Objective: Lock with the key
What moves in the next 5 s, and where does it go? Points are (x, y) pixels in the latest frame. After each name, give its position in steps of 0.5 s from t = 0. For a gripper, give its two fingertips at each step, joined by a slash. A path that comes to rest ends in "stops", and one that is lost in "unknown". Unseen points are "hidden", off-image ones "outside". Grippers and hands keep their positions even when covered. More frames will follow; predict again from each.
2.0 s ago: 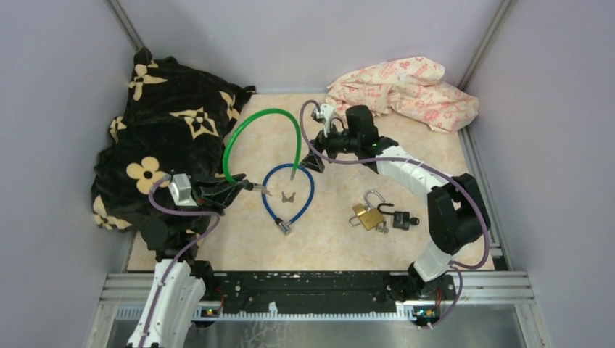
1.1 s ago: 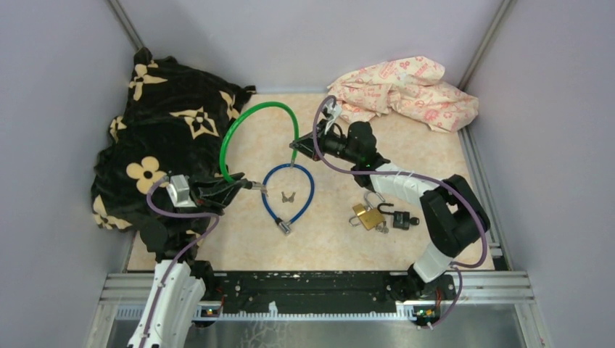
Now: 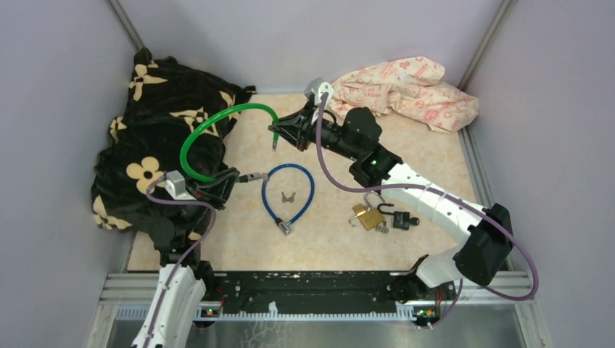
green cable lock: (229, 144) (180, 148) (158, 151) (154, 151) (149, 148) (149, 148) (150, 148) (151, 148) (154, 146) (161, 143) (166, 140)
green cable lock keys: (265, 178) (243, 162) (233, 156) (230, 156) (229, 155) (231, 155) (233, 157) stops
robot's left gripper: (234, 168)/(236, 169) (196, 158)/(197, 159) (189, 157)/(189, 158) (185, 155)/(185, 156) (182, 155)/(182, 155) (182, 155)/(182, 155) (182, 155)/(183, 155) (182, 155)/(183, 155) (182, 154)/(183, 154) (191, 152)/(191, 152) (194, 153)/(195, 153)
robot's right gripper: (270, 124)/(270, 123) (214, 125)/(215, 123) (202, 135)/(202, 133) (198, 140)/(198, 139) (204, 173)/(206, 140) (230, 143)/(232, 124) (225, 151)/(227, 146) (226, 152)/(226, 152) (223, 156)/(223, 156) (231, 158)/(231, 158) (239, 174)/(238, 137)

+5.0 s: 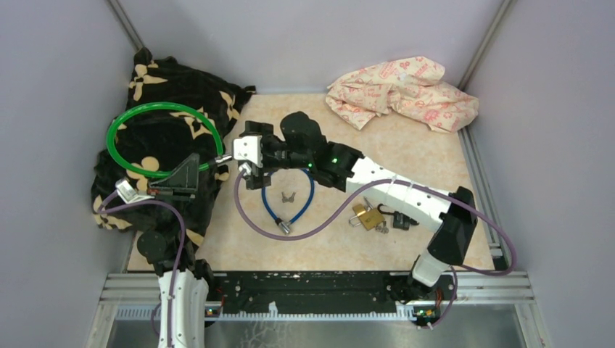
green cable lock: (166, 139) (166, 140) (166, 143) (178, 142) (208, 154) (232, 188) (234, 193) stops
green cable lock keys: (236, 161) (236, 160) hidden hidden (291, 156) (245, 198) (248, 207) (248, 206) (248, 206) (248, 206) hidden
robot's left gripper: (194, 153)/(195, 153) (195, 153)/(195, 154) (196, 154)/(196, 154) (195, 154)/(196, 154) (236, 191)/(236, 189) (240, 212)/(242, 204) (231, 226)/(238, 203) (199, 207)/(215, 188) (196, 173)/(217, 167) (202, 171)/(222, 166) (226, 171)/(241, 172)
robot's right gripper: (239, 174)/(238, 137) (233, 165)/(231, 143) (234, 159)/(234, 158) (298, 147)/(298, 147) (288, 156)/(288, 156) (238, 198)/(238, 197) (248, 193)/(262, 179) (348, 193)/(372, 188) (371, 205)/(381, 204) (363, 194)/(369, 194) (352, 191)/(352, 191)

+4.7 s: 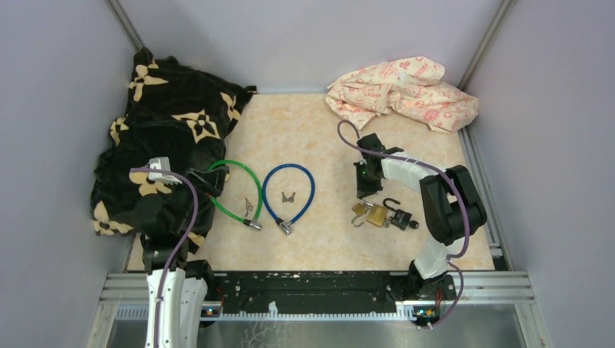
large brass padlock: (375, 213) (351, 216) (326, 228) (311, 232) (309, 232) (308, 222) (303, 192) (298, 170) (293, 173) (294, 173) (294, 180)
large brass padlock keys: (387, 223) (366, 218) (344, 227) (329, 231) (327, 230) (325, 220) (320, 195) (315, 180) (307, 192) hidden hidden
small brass padlock: (359, 212) (353, 211) (347, 211) stops
robot's left gripper: (205, 170)/(225, 167) (271, 191)/(281, 209) (293, 206)/(288, 231) (296, 217)/(290, 234) (295, 223)/(293, 228) (293, 223)/(293, 223) (293, 185)/(293, 185) (281, 165)/(281, 165) (277, 162)/(277, 162) (260, 156)/(272, 177) (274, 177)/(278, 197)
robot's right gripper: (360, 196)/(360, 196) (335, 190)/(335, 189) (304, 223)/(304, 223) (294, 226)/(294, 226) (292, 228)/(292, 228) (302, 220)/(306, 201) (317, 195)/(325, 176) (304, 193)/(306, 171) (291, 176)/(290, 174) (294, 175)/(295, 172) (298, 187)/(298, 183)

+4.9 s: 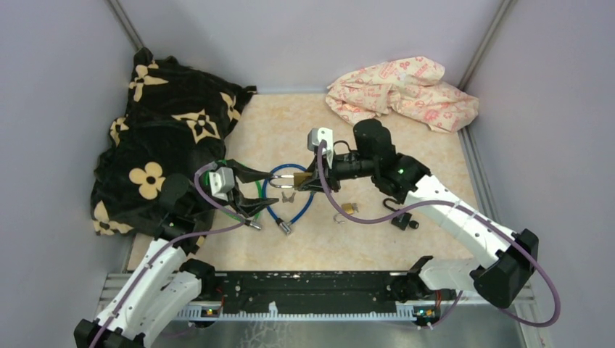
large brass padlock: (294, 180) (294, 181) (293, 184) (291, 187) (290, 187) (290, 185) (287, 172) (287, 172) (288, 174) (287, 169) (287, 165)
large brass padlock keys: hidden (316, 191) (316, 191) (315, 195) (313, 203) hidden (308, 170) (310, 173) hidden hidden hidden
robot's left gripper: (273, 176)/(278, 198) (279, 188)/(279, 188) (275, 183)/(275, 183) (275, 183)/(275, 183) (274, 179)/(278, 188) (279, 187)/(279, 187) (268, 170)/(268, 170) (271, 177)/(271, 177) (272, 178)/(272, 178) (274, 177)/(274, 177) (276, 173)/(276, 173)
robot's right gripper: (298, 184)/(298, 180) (296, 192)/(296, 187) (299, 193)/(301, 164) (287, 196)/(286, 179) (286, 192)/(286, 189) (288, 192)/(288, 188) (292, 196)/(294, 167) (297, 188)/(296, 160) (288, 181)/(287, 177) (287, 176)/(286, 171) (286, 172)/(285, 167)

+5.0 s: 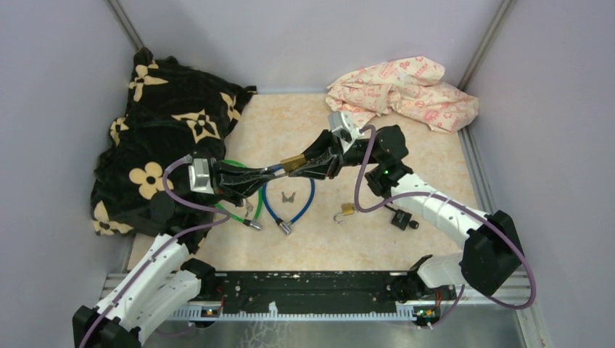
large brass padlock: (287, 165) (285, 165) (287, 161) (294, 167) (295, 175) (292, 179) (293, 180) (293, 184) (290, 188) (311, 224) (319, 233)
large brass padlock keys: hidden hidden hidden (321, 171) (316, 173) (313, 177) (314, 181) (315, 186) (332, 184) (336, 216) (323, 224)
robot's left gripper: (276, 174)/(276, 174) (278, 173)/(278, 173) (280, 160)/(280, 160) (289, 181)/(289, 181) (286, 185)/(286, 185) (282, 184)/(282, 184) (283, 185)/(283, 185) (283, 187)/(283, 187) (280, 189)/(280, 189) (306, 233)/(306, 233) (305, 213)/(316, 227)
robot's right gripper: (286, 172)/(285, 167) (285, 172)/(284, 167) (282, 162)/(281, 157) (287, 177)/(285, 172) (311, 190)/(311, 163) (314, 185)/(314, 168) (308, 176)/(308, 173) (312, 178)/(312, 178) (336, 175)/(336, 175) (333, 210)/(333, 210) (324, 226)/(324, 226)

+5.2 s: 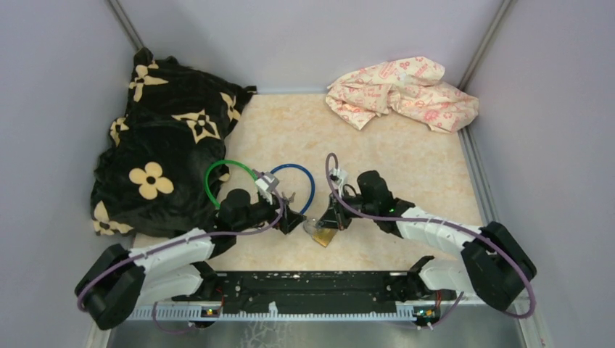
small brass padlock: hidden (346, 211) (346, 211) (346, 211) (346, 211) (346, 213) (343, 213) (336, 211) (334, 208) (328, 198) (307, 199)
robot's left gripper: (289, 203)/(305, 216) (252, 183)/(271, 188) (252, 181)/(270, 187) (252, 180)/(269, 187) (253, 180)/(270, 188) (261, 185)/(275, 194) (318, 208)/(327, 221) (337, 212)/(339, 214) (339, 213)/(339, 213) (330, 206)/(330, 206) (301, 209)/(301, 209)
robot's right gripper: (316, 224)/(316, 224) (311, 220)/(311, 220) (309, 207)/(323, 199) (340, 205)/(354, 201) (342, 209)/(352, 206) (343, 207)/(349, 205) (344, 210)/(350, 208) (340, 207)/(346, 205) (341, 202)/(347, 201) (329, 194)/(346, 179) (314, 216)/(315, 185)

